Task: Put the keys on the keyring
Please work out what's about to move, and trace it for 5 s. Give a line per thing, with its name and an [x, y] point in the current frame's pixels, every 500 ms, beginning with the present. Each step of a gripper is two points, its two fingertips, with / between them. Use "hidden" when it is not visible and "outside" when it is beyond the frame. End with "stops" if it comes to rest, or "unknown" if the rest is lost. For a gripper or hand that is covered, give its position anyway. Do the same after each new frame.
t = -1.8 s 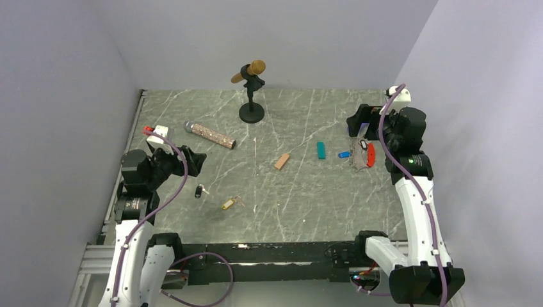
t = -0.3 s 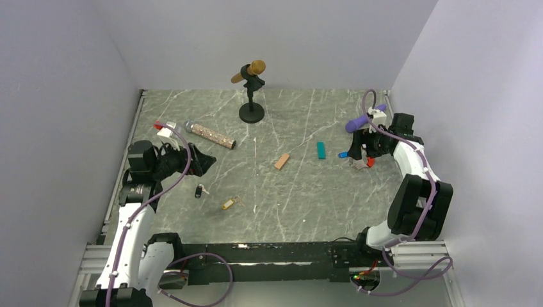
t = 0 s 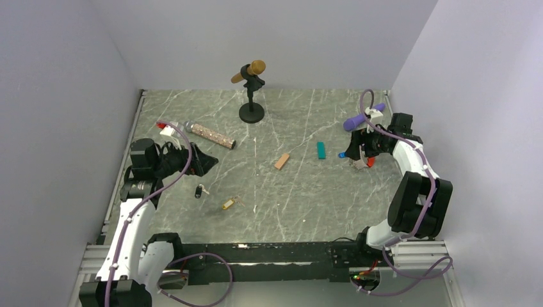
key with yellow tag and ring: [230, 204] [230, 204] [230, 204] [230, 204] [230, 204] [230, 204] [230, 204] [230, 204] [245, 196] [264, 186] [274, 183]
robot's left gripper: [200, 154]/[217, 159] [206, 160]/[221, 163] [214, 170]/[230, 173] [227, 186]/[232, 187] [228, 191]/[233, 192] [228, 195]/[232, 196] [230, 196]/[233, 197] [231, 198]/[233, 198] [233, 198]/[233, 198] [260, 180]/[260, 180] [277, 181]/[277, 181]
robot's right gripper: [345, 154]/[361, 149] [343, 154]/[358, 148] [344, 155]/[359, 149] [342, 155]/[357, 149] [338, 156]/[352, 147] [336, 156]/[350, 147] [335, 156]/[350, 146] [335, 156]/[349, 147] [335, 157]/[348, 147] [310, 185]/[306, 160] [292, 187]/[288, 177]

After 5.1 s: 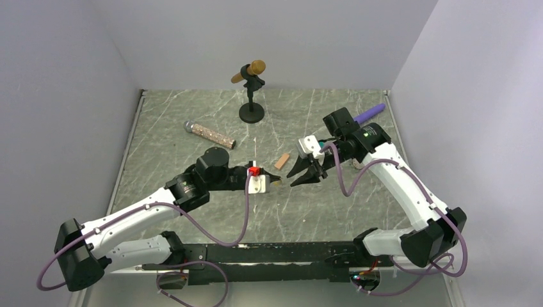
key with yellow tag and ring: [277, 182] [282, 184] [282, 182] [283, 181] [283, 181] [286, 179] [291, 180] [293, 179] [291, 181] [289, 179] [281, 180]
robot's left gripper: [280, 178]/[280, 178] [280, 180]/[280, 180] [281, 180]/[281, 180] [282, 178]/[282, 178] [282, 178]/[282, 178] [268, 166]/[276, 194] [277, 172]/[283, 185] [287, 171]/[292, 181] [287, 173]/[291, 180] [290, 175]/[290, 175] [283, 176]/[283, 176]
robot's right gripper: [290, 185]/[287, 178] [287, 184]/[285, 179] [286, 183]/[284, 178] [284, 182]/[283, 179] [283, 180]/[283, 180] [293, 174]/[293, 174] [297, 175]/[297, 175] [294, 176]/[294, 176] [292, 176]/[292, 176] stops

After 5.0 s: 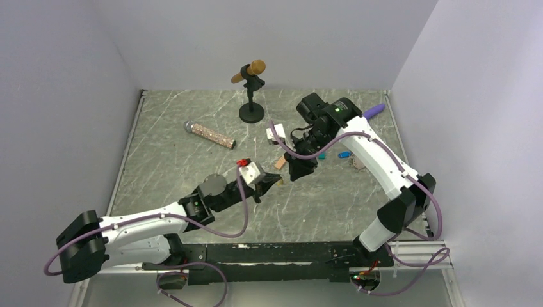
key with yellow tag and ring: [281, 181] [279, 173] [279, 172] [280, 170] [280, 169] [280, 169] [281, 170] [283, 171] [294, 172] [299, 176] [296, 180]
robot's left gripper: [281, 176]/[281, 176] [277, 167]/[277, 167] [280, 165]/[280, 165] [279, 164]/[279, 164] [278, 163]/[278, 163] [279, 164]/[279, 164] [279, 165]/[279, 165] [276, 162]/[285, 175] [268, 167]/[278, 184] [282, 171]/[288, 182] [289, 170]/[293, 179]
robot's right gripper: [291, 180]/[290, 174] [288, 173]/[285, 163] [281, 166]/[280, 162] [281, 165]/[280, 163] [281, 166]/[280, 163] [282, 165]/[281, 162] [281, 164]/[281, 164] [285, 166]/[285, 166] [300, 171]/[300, 171] [302, 174]/[302, 174] [299, 176]/[299, 176]

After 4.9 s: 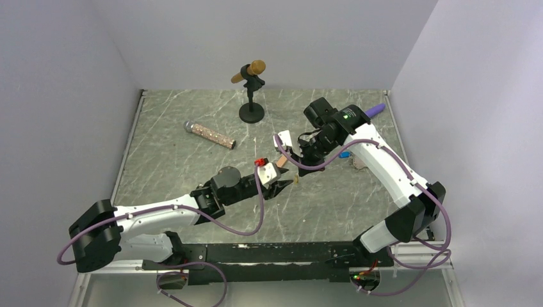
key with yellow tag and ring: [296, 180] [296, 180] [295, 180] [293, 179] [284, 177] [284, 176] [286, 176] [286, 174] [288, 174] [291, 177] [292, 178]
robot's left gripper: [289, 170]/[293, 180] [292, 172]/[294, 178] [295, 177]/[295, 178] [292, 177]/[292, 177] [282, 172]/[282, 172] [283, 171]/[283, 171] [284, 171]/[284, 171] [285, 172]/[285, 172] [269, 165]/[280, 183] [278, 169]/[285, 182] [281, 170]/[286, 180]
robot's right gripper: [300, 175]/[300, 175] [298, 176]/[298, 176] [297, 177]/[297, 177] [298, 181]/[296, 173] [300, 180]/[297, 170] [292, 176]/[289, 167] [288, 173]/[287, 170] [287, 171]/[287, 171] [292, 169]/[292, 169] [293, 173]/[293, 173] [293, 174]/[293, 174]

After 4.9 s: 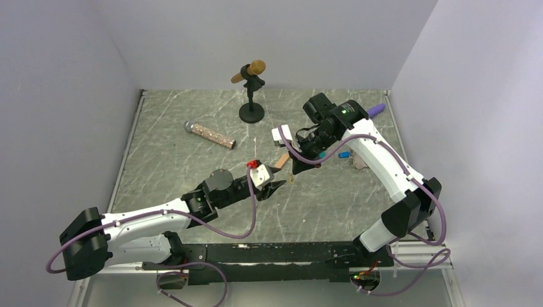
key with yellow tag and ring: [292, 178] [292, 178] [291, 178] [282, 179] [281, 173] [281, 170] [282, 170] [282, 170] [283, 175] [282, 188] [280, 201]
robot's left gripper: [281, 170]/[286, 180] [286, 172]/[288, 178] [290, 175]/[290, 175] [282, 174]/[282, 174] [278, 168]/[278, 168] [279, 167]/[279, 167] [279, 167]/[279, 167] [280, 168]/[280, 168] [273, 163]/[281, 175] [230, 159]/[248, 180] [220, 164]/[237, 185]
robot's right gripper: [293, 173]/[293, 173] [293, 174]/[293, 174] [292, 175]/[292, 175] [293, 178]/[291, 168] [287, 172]/[285, 165] [283, 168]/[282, 163] [283, 168]/[282, 165] [282, 167]/[281, 166] [283, 169]/[283, 169] [293, 180]/[293, 180] [283, 197]/[283, 197]

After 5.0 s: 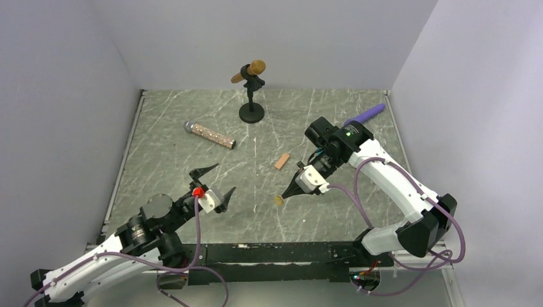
key with yellow tag and ring: [279, 200] [295, 190] [320, 192] [328, 192] [319, 188] stops
robot's left gripper: [219, 164]/[235, 185] [214, 165]/[231, 186] [214, 164]/[231, 186] [214, 165]/[231, 186] [215, 165]/[231, 187] [215, 165]/[231, 187] [215, 164]/[231, 187] [215, 164]/[231, 187] [212, 163]/[231, 186] [207, 157]/[228, 175] [209, 159]/[229, 177]
robot's right gripper: [283, 197]/[283, 197] [290, 188]/[290, 188] [339, 189]/[339, 189] [325, 184]/[325, 184] [316, 181]/[316, 181] [314, 183]/[314, 182] [313, 182]/[313, 181] [315, 180]/[316, 177] [328, 166]/[331, 163] [351, 150]/[357, 149] [350, 149]/[357, 146]

